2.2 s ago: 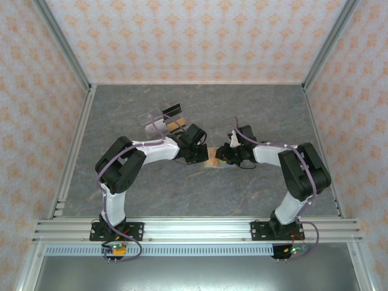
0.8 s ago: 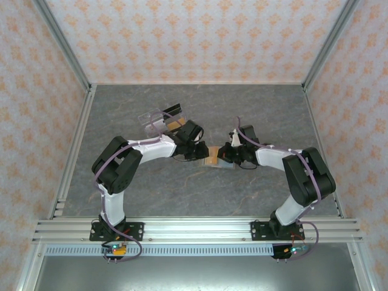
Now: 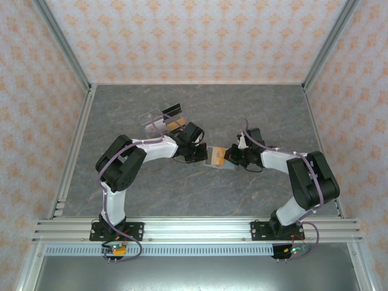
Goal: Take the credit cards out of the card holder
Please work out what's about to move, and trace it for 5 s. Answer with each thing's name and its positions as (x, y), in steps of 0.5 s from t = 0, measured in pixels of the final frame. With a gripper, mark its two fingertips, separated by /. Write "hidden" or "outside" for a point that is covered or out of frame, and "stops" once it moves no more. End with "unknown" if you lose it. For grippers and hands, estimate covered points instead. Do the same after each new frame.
orange card: (218, 156) (222, 155) (221, 153) (219, 148) (217, 142) (202, 132) (182, 122) (177, 122) (176, 124) stops
robot's left gripper: (206, 158)/(206, 158) (204, 158)/(208, 157) (203, 152)/(214, 146) (211, 148)/(219, 141) (216, 140)/(216, 140) (202, 133)/(202, 133) (184, 117)/(184, 117) (181, 119)/(181, 119) (178, 119)/(178, 119) (176, 120)/(179, 124) (174, 111)/(181, 118)
robot's right gripper: (224, 157)/(225, 157) (228, 155)/(228, 155) (226, 154)/(226, 154) (221, 146)/(221, 146) (223, 144)/(224, 144) (225, 140)/(238, 148) (223, 136)/(238, 145) (222, 136)/(236, 146) (220, 133)/(234, 143) (219, 134)/(234, 144) (216, 139)/(233, 147)

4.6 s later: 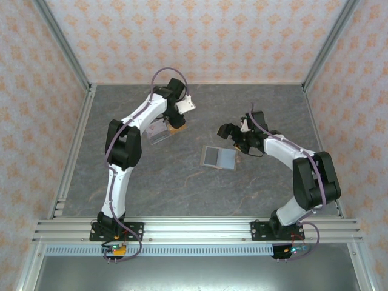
robot's left gripper: (175, 119)/(179, 125) (172, 107)/(181, 114) (155, 124)/(171, 126) (165, 133)/(185, 134) (189, 148)/(199, 146) (202, 159)/(206, 158) (206, 157)/(210, 156) (204, 160)/(209, 159) (208, 160)/(211, 159) (210, 158)/(210, 158) (209, 158)/(214, 157)
robot's right gripper: (219, 134)/(234, 144) (215, 141)/(231, 148) (212, 152)/(225, 155) (215, 156)/(227, 158) (219, 157)/(227, 158) (220, 157)/(227, 157) (220, 156)/(226, 157) (219, 156)/(226, 157) (220, 156)/(226, 157) (220, 156)/(230, 157) (224, 143)/(236, 147)

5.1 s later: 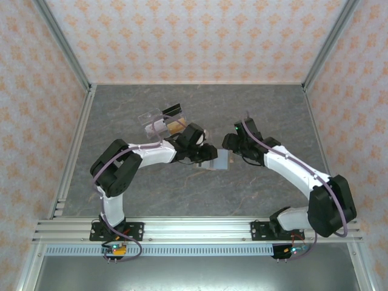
black card: hidden (218, 159) (219, 159) (219, 159) (218, 159) (216, 158) (216, 158) (216, 158) (213, 157) (205, 155) (191, 147)
robot's left gripper: (212, 158)/(217, 156) (212, 155)/(219, 152) (206, 154)/(212, 152) (208, 157)/(211, 155) (208, 159)/(212, 158) (210, 158)/(213, 157) (211, 158)/(213, 158) (212, 158)/(212, 158) (208, 156)/(208, 155) (205, 156)/(205, 156) (187, 146)/(188, 146)
robot's right gripper: (227, 142)/(239, 147) (231, 144)/(239, 147) (222, 156)/(227, 158) (222, 158)/(226, 159) (222, 160)/(225, 161) (220, 159)/(223, 160) (220, 159)/(223, 160) (221, 159)/(224, 160) (221, 158)/(224, 159) (221, 153)/(224, 154) (220, 138)/(233, 143)

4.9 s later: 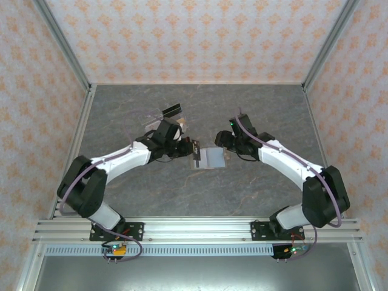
black card: (195, 150) (176, 133) (178, 113) (176, 113) (174, 112) stops
robot's left gripper: (193, 150)/(193, 150) (174, 135)/(174, 135) (176, 110)/(176, 110) (179, 108)/(179, 108) (174, 107)/(174, 107) (172, 107)/(172, 107) (168, 105)/(172, 110) (165, 98)/(173, 105) (138, 111)/(160, 113) (135, 135)/(158, 131) (147, 146)/(166, 139)
robot's right gripper: (219, 140)/(231, 144) (219, 146)/(238, 150) (219, 144)/(238, 148) (219, 144)/(238, 148) (219, 143)/(238, 148) (219, 143)/(238, 148) (219, 144)/(238, 148) (219, 143)/(238, 147) (208, 150)/(223, 150) (204, 162)/(216, 160) (207, 161)/(219, 161)

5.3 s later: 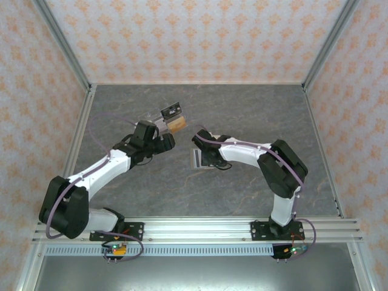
white card with black stripe: (201, 158) (201, 158) (201, 158) (202, 158) (202, 158) (202, 157) (202, 157) (202, 157) (203, 157) (204, 157) (207, 154)
robot's left gripper: (153, 147)/(171, 141) (176, 150)/(188, 146) (191, 152)/(196, 150) (195, 152)/(197, 150) (194, 154)/(196, 153) (194, 154)/(195, 154) (194, 154)/(195, 154) (194, 155)/(196, 154) (196, 155)/(198, 154) stops
robot's right gripper: (208, 160)/(219, 160) (207, 153)/(218, 154) (207, 152)/(210, 153) (206, 155)/(209, 156) (206, 156)/(210, 157) (206, 156)/(209, 157) (205, 156)/(208, 157) (209, 156)/(209, 156) (211, 156)/(211, 156) (207, 155)/(209, 156) (206, 155)/(207, 155)

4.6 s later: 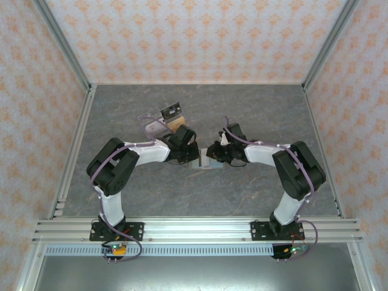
white card with black stripe: (204, 157) (208, 153) (211, 147) (208, 133) (206, 123) (207, 121) hidden hidden hidden (154, 125) (154, 126)
robot's left gripper: (197, 156)/(197, 156) (197, 156)/(197, 156) (188, 146)/(197, 142) (186, 142)/(197, 134) (199, 131)/(203, 126) (203, 124)/(203, 124) (193, 129)/(193, 129) (174, 126)/(174, 126) (160, 124)/(160, 124) (155, 123)/(155, 123) (153, 122)/(154, 122)
robot's right gripper: (207, 155)/(209, 156) (207, 154)/(207, 154) (215, 145)/(215, 145) (212, 131)/(212, 131) (210, 121)/(210, 121) (212, 121)/(212, 121) (217, 123)/(226, 132) (224, 132)/(241, 140) (224, 135)/(242, 142) (222, 135)/(240, 142) (220, 132)/(237, 140)

